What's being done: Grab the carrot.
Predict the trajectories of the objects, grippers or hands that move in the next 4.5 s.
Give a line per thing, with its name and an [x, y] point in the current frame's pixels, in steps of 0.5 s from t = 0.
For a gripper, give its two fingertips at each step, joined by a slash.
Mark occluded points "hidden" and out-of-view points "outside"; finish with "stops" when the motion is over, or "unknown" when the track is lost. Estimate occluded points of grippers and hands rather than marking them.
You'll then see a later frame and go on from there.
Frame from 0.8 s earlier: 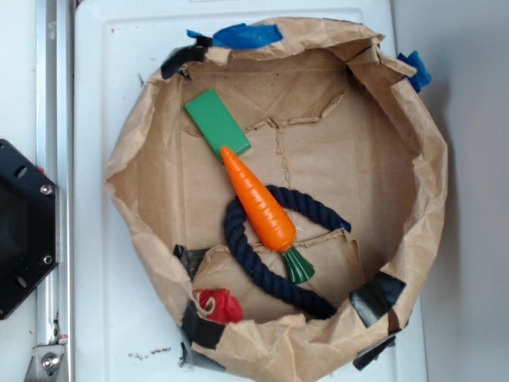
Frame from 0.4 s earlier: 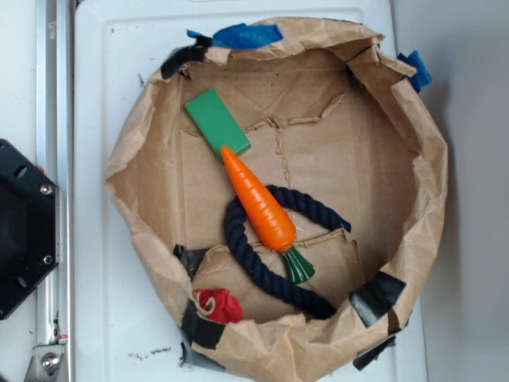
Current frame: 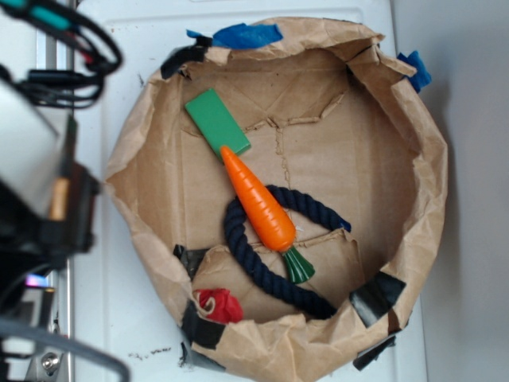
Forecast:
orange toy carrot: [265, 214] [265, 214] [265, 214] [265, 214] [265, 214] [265, 214] [265, 214] [266, 214] [272, 211] [278, 204]
black robot gripper: outside [130, 230]/[167, 160] [182, 227]/[226, 163] [235, 223]/[286, 166] [245, 220]/[293, 171] [245, 219]/[289, 180] [248, 229]/[288, 197] [252, 230]/[290, 203] [261, 224]/[292, 207] [266, 217]/[296, 201]

